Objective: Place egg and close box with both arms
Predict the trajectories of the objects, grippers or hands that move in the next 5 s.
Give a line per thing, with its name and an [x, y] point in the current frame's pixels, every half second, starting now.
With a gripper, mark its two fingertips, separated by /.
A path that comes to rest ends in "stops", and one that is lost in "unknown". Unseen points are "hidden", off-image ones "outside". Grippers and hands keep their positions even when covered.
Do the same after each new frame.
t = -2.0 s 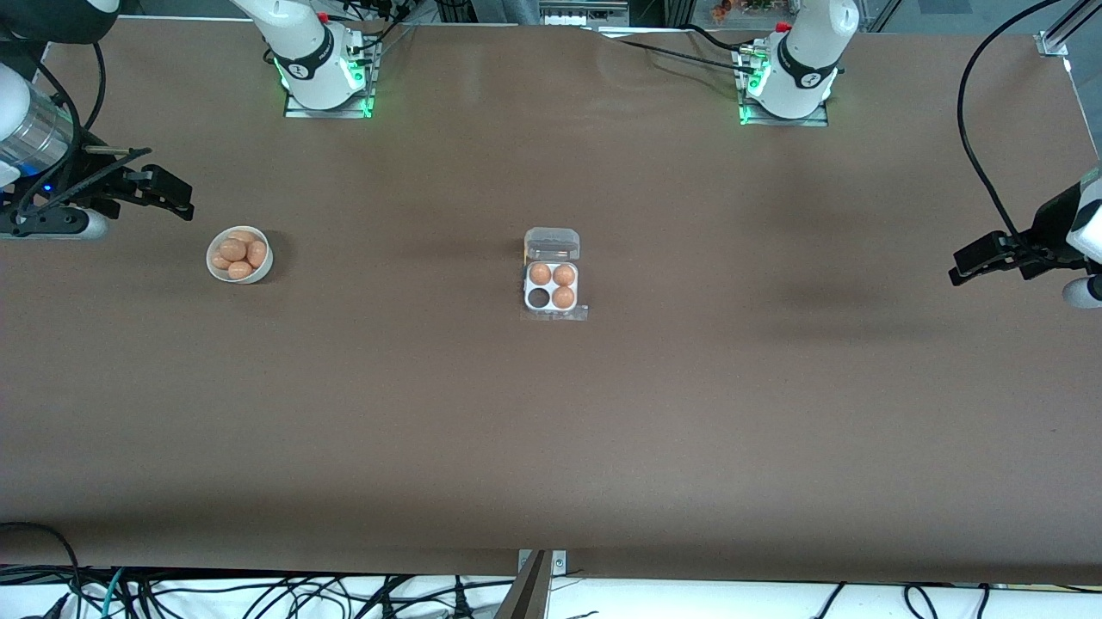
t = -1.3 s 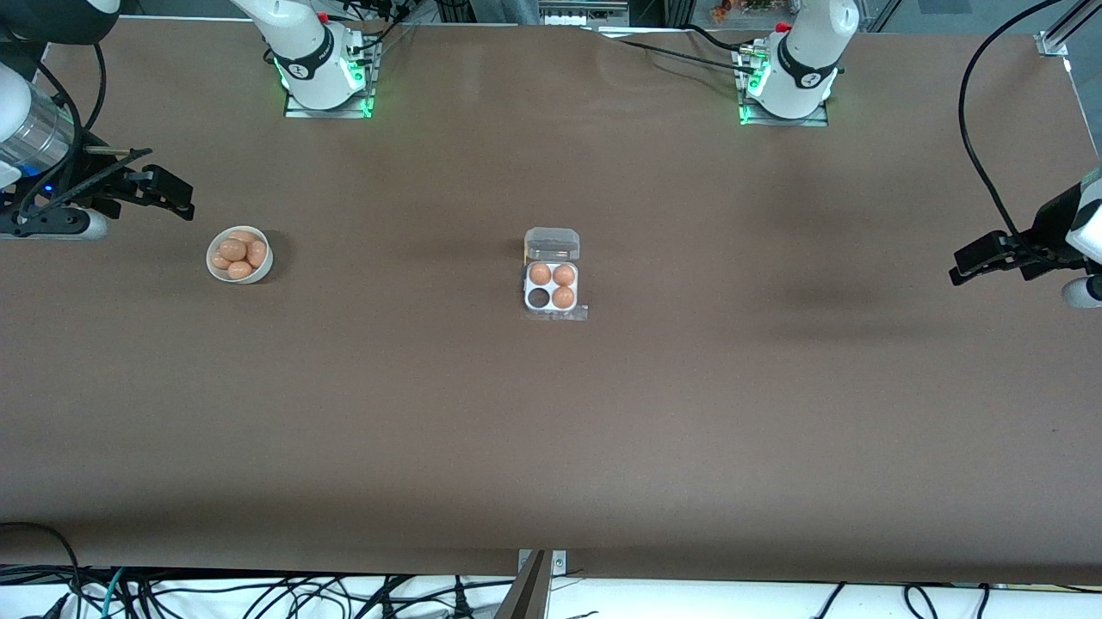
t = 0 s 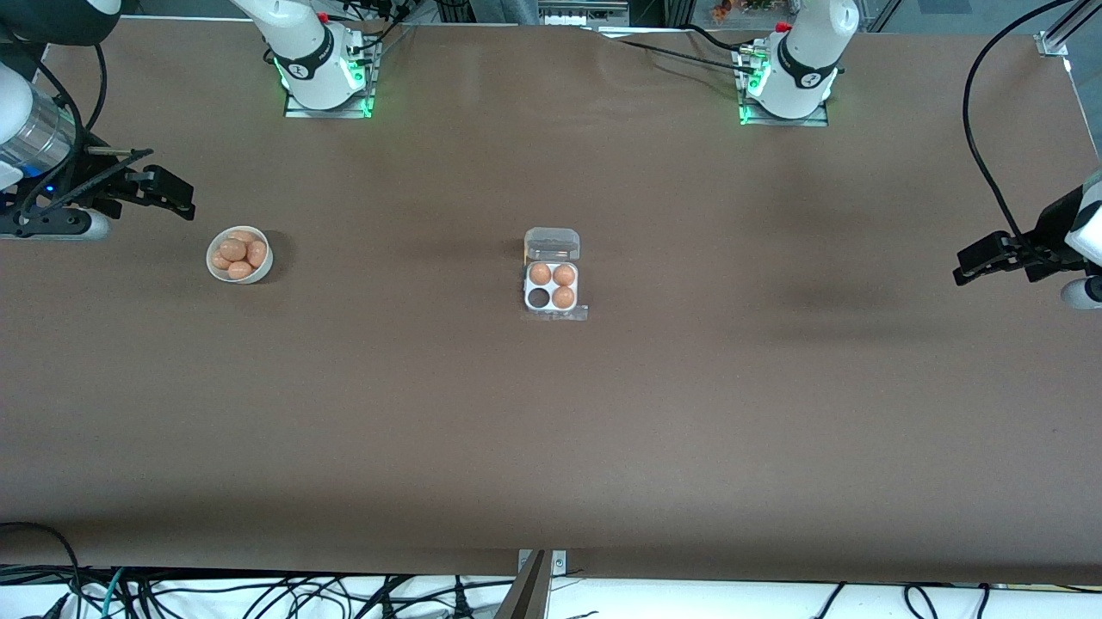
robot's right gripper: [123, 212]/[189, 214] [124, 210]/[191, 212] [126, 210]/[192, 212] [154, 241]/[211, 246] [199, 251]/[248, 255] [202, 245]/[250, 247] [206, 245]/[252, 247] [212, 247]/[251, 248] [218, 250]/[246, 251] [220, 252]/[244, 252] [209, 255]/[234, 255]

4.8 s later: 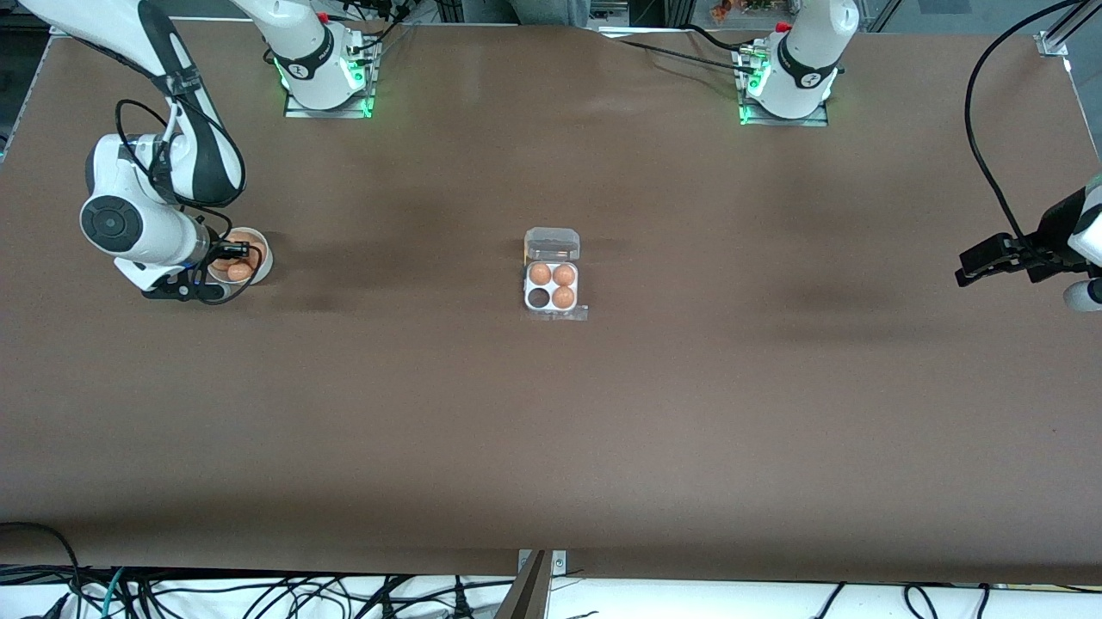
brown egg: [227, 251] [231, 256] hidden hidden hidden [537, 294] stops
robot's left gripper: [961, 280]/[1028, 275] [961, 280]/[1028, 275] [966, 279]/[1034, 274] [968, 279]/[1037, 274] [968, 279]/[1037, 274] [968, 279]/[1037, 274] [968, 279]/[1037, 274] [968, 280]/[1036, 275] [967, 280]/[1036, 275] [967, 280]/[1036, 275] [915, 257]/[982, 258]
robot's right gripper: [215, 254]/[239, 255] [220, 262]/[245, 261] [300, 278]/[325, 278] [415, 275]/[439, 280] [491, 275]/[514, 282] [518, 290]/[540, 298] [525, 285]/[547, 292] [530, 286]/[551, 294] [525, 286]/[556, 297] [517, 291]/[559, 307] [465, 324]/[509, 338]

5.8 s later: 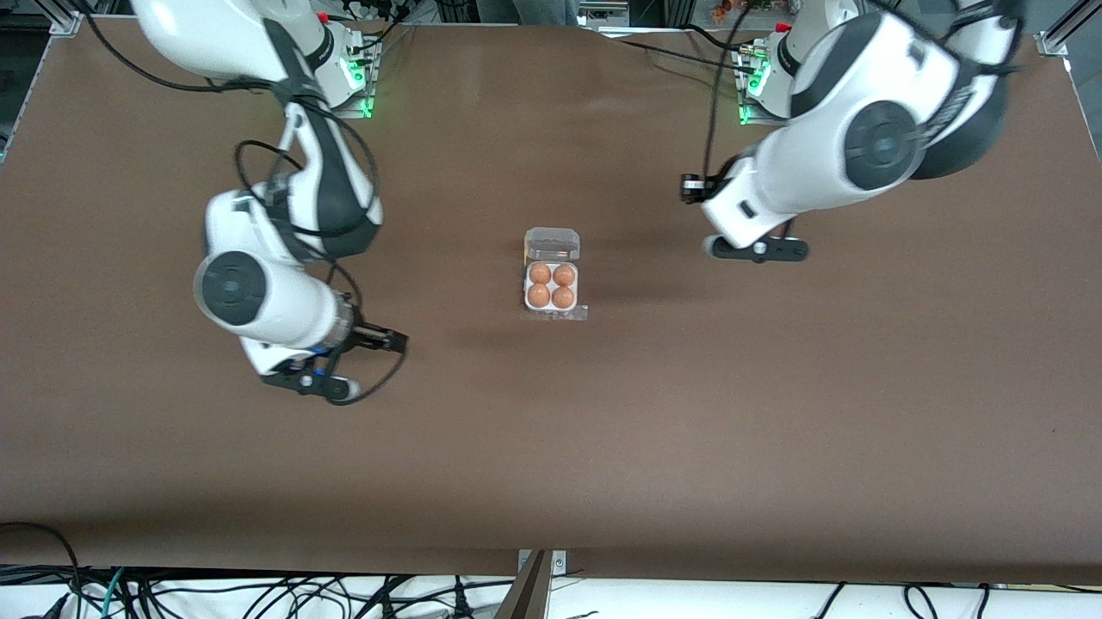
robot's left gripper: [689, 197]/[716, 198] [619, 181]/[624, 181] [579, 193]/[582, 193] [561, 192]/[563, 192] [559, 199]/[561, 198] [558, 221]/[561, 220] [561, 248]/[563, 248] [601, 293]/[614, 290] [713, 353]/[764, 345] [779, 368]/[837, 358] [848, 355]/[916, 352]
robot's right gripper: [342, 334]/[393, 345] [219, 297]/[277, 302] [130, 231]/[196, 233] [106, 214]/[173, 215] [112, 216]/[178, 217] stops

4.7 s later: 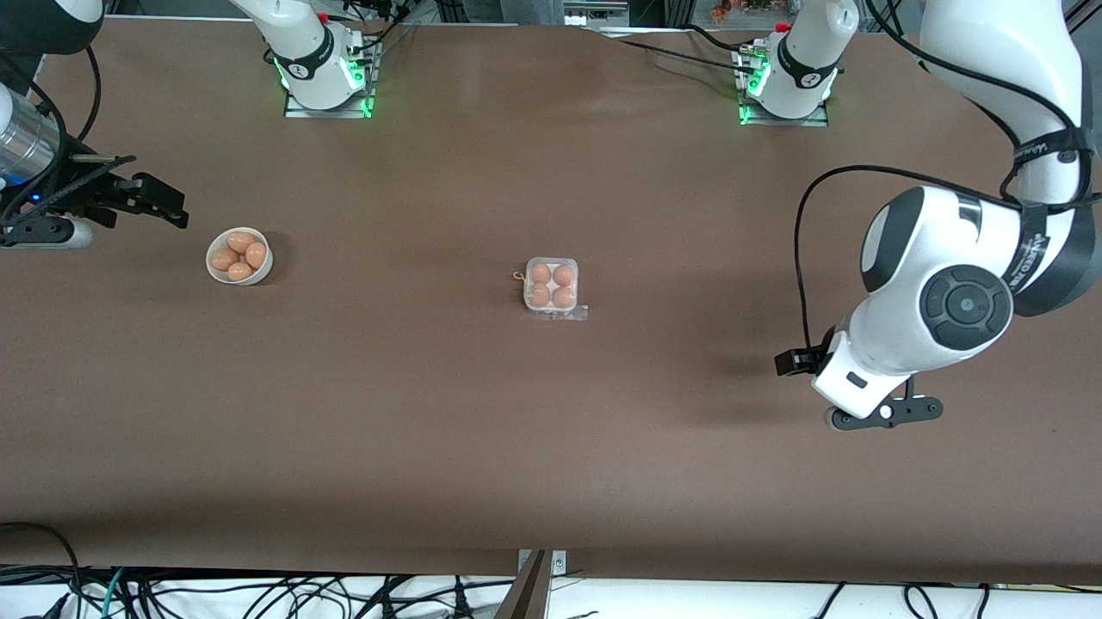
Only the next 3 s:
robot's left gripper: [790, 368]/[850, 360] [883, 345]/[953, 342] [974, 299]/[1047, 292] [929, 263]/[997, 260] [920, 248]/[987, 245] [917, 235]/[985, 233] [913, 219]/[979, 216]

